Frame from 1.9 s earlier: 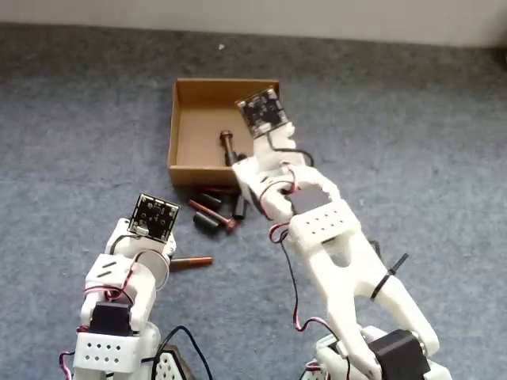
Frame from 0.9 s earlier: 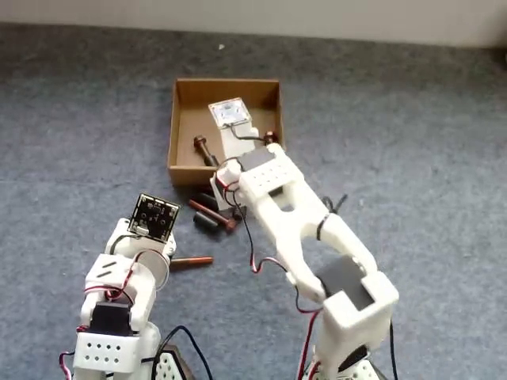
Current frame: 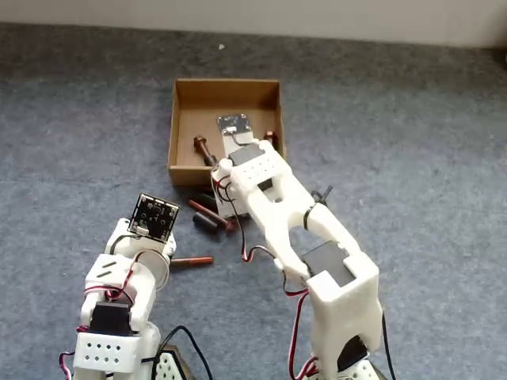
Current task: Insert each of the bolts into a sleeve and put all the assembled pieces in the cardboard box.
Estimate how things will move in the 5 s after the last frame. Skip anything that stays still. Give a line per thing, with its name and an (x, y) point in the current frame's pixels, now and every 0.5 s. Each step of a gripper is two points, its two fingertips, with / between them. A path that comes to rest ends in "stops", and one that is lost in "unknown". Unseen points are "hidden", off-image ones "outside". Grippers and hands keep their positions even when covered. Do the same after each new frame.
black sleeve: hidden hidden hidden hidden (299, 212) (327, 202) (335, 201) stops
black sleeve: (206, 222) (206, 222) (202, 226) (202, 226) (202, 226) (202, 226) hidden hidden hidden hidden (201, 234)
left gripper: (148, 222)/(155, 223) (148, 222)/(155, 223) (148, 222)/(155, 223) (148, 222)/(155, 223) (147, 206)/(156, 212) (161, 200)/(169, 211) (189, 204)/(193, 219) (204, 209)/(202, 226) (210, 210)/(205, 226) (212, 211)/(205, 226) (214, 211)/(208, 226)
right gripper: (233, 208)/(250, 208) (233, 207)/(249, 208) (233, 203)/(249, 202) (260, 209)/(276, 206) (293, 214)/(309, 212) (318, 204)/(334, 204) (326, 202)/(343, 204) stops

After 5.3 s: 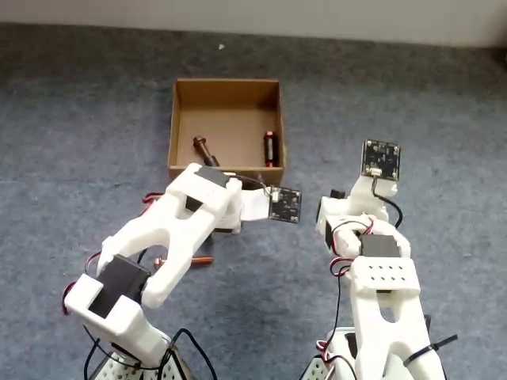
black sleeve: (337, 200) (337, 200) (337, 200) (337, 200) (333, 201) (305, 204) (276, 215) (264, 222) (261, 223) stops
copper bolt: hidden hidden hidden hidden hidden (213, 164) (222, 181) (240, 193) (247, 194) (252, 193) (247, 189)
left gripper: (216, 211)/(210, 225) (218, 211)/(213, 222) (220, 211)/(216, 220) (219, 190)/(221, 198) (213, 173)/(224, 180) (204, 160)/(222, 165) (213, 175)/(233, 181) (230, 184)/(251, 191) (237, 184)/(258, 192) (241, 183)/(263, 192) (236, 179)/(257, 187)
right gripper: (328, 202)/(345, 204) (328, 202)/(345, 204) (328, 202)/(345, 204) (328, 201)/(345, 204) (322, 200)/(342, 202) (294, 204)/(313, 202) (265, 217)/(284, 209) (253, 224)/(273, 215) (250, 226)/(269, 215) (248, 227)/(265, 215) (247, 224)/(265, 211)

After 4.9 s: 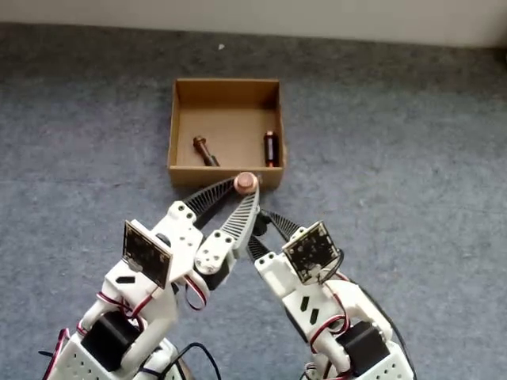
black sleeve: (259, 221) (258, 219) (261, 221) (261, 222) (259, 222) (255, 226) (267, 221) (280, 212) (290, 204) (290, 201) (289, 180)
copper bolt: (247, 189) (247, 190) (248, 192) (252, 196) (255, 200) (255, 211) (269, 212) (281, 205) (290, 198) (290, 195) (288, 173)
left gripper: (236, 179)/(257, 187) (236, 179)/(257, 188) (236, 182)/(259, 192) (240, 187)/(263, 196) (245, 193)/(267, 201) (242, 194)/(273, 212) (237, 200)/(271, 224) (196, 192)/(216, 204) (150, 188)/(157, 188) (130, 208)/(138, 208) (135, 212)/(143, 212)
right gripper: (247, 225)/(265, 211) (247, 222)/(263, 208) (250, 224)/(267, 207) (251, 226)/(269, 208) (251, 228)/(270, 208) (247, 231)/(270, 211) (259, 222)/(280, 206) (271, 212)/(292, 200) (279, 203)/(300, 196) (279, 200)/(301, 193) (277, 179)/(299, 172)

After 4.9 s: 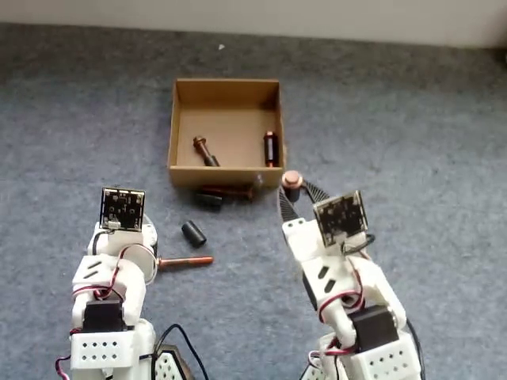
black sleeve: (292, 190) (273, 139) (257, 145) (247, 148) hidden (258, 156) stops
copper bolt: (292, 184) (272, 131) (256, 138) (249, 143) (255, 145) stops
left gripper: (135, 212)/(143, 212) (135, 212)/(143, 212) (135, 213)/(143, 213) (131, 213)/(139, 213) (123, 212)/(131, 212) (114, 212)/(122, 211) (109, 212)/(117, 211) stops
right gripper: (280, 188)/(303, 181) (262, 140)/(282, 134) (247, 146)/(266, 140) (239, 149)/(258, 143) (242, 151)/(264, 144) (223, 186)/(240, 175) (209, 203)/(223, 189) (201, 208)/(214, 194) (207, 210)/(216, 196) (216, 212)/(226, 199) (231, 232)/(241, 220)

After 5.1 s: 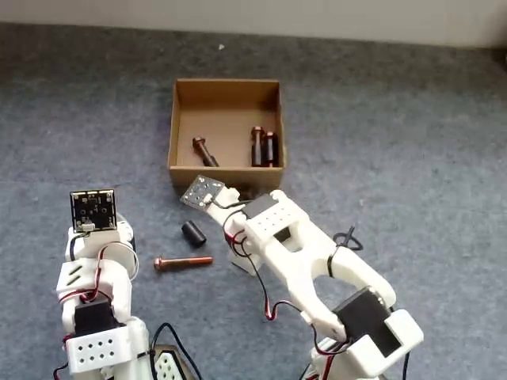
black sleeve: hidden hidden hidden hidden (287, 224) (333, 211) stops
left gripper: (108, 213)/(116, 211) (108, 213)/(116, 211) (108, 213)/(116, 211) (108, 213)/(116, 211) (115, 211)/(123, 210) (129, 206)/(137, 206) (150, 210)/(156, 209) (159, 218)/(170, 212) (159, 237)/(172, 226) (158, 254)/(173, 239) (161, 262)/(173, 246)
right gripper: (234, 237)/(245, 226) (234, 236)/(245, 224) (235, 234)/(246, 222) (235, 233)/(246, 221) (280, 229)/(296, 222) (321, 211)/(342, 210) stops

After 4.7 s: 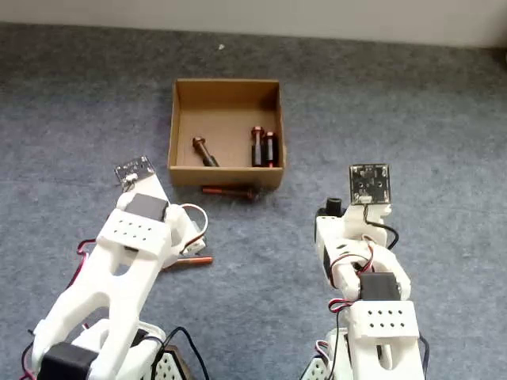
black sleeve: (334, 210) (336, 210) (336, 210) (336, 212) (335, 213) (332, 217) (324, 217) (302, 215) (271, 208) (238, 216) (224, 221)
copper bolt: (183, 262) (181, 259) (181, 257) (175, 244) (169, 230) (163, 211) (169, 194) (183, 193) (185, 182) (197, 180) (202, 181)
left gripper: (159, 258)/(174, 242) (162, 265)/(172, 248) (160, 260)/(167, 245) (157, 242)/(164, 230) (153, 225)/(162, 216) (148, 202)/(159, 194) (151, 184)/(167, 176) (164, 185)/(182, 176) (164, 175)/(185, 165) (176, 173)/(198, 164) (181, 174)/(205, 166)
right gripper: (322, 210)/(343, 210) (324, 210)/(345, 210) (324, 210)/(345, 210) (324, 212)/(345, 212) (323, 213)/(345, 213) (320, 218)/(341, 217) (312, 217)/(334, 215) (291, 215)/(312, 211) (260, 209)/(281, 203) (226, 219)/(245, 206) (211, 224)/(230, 209)

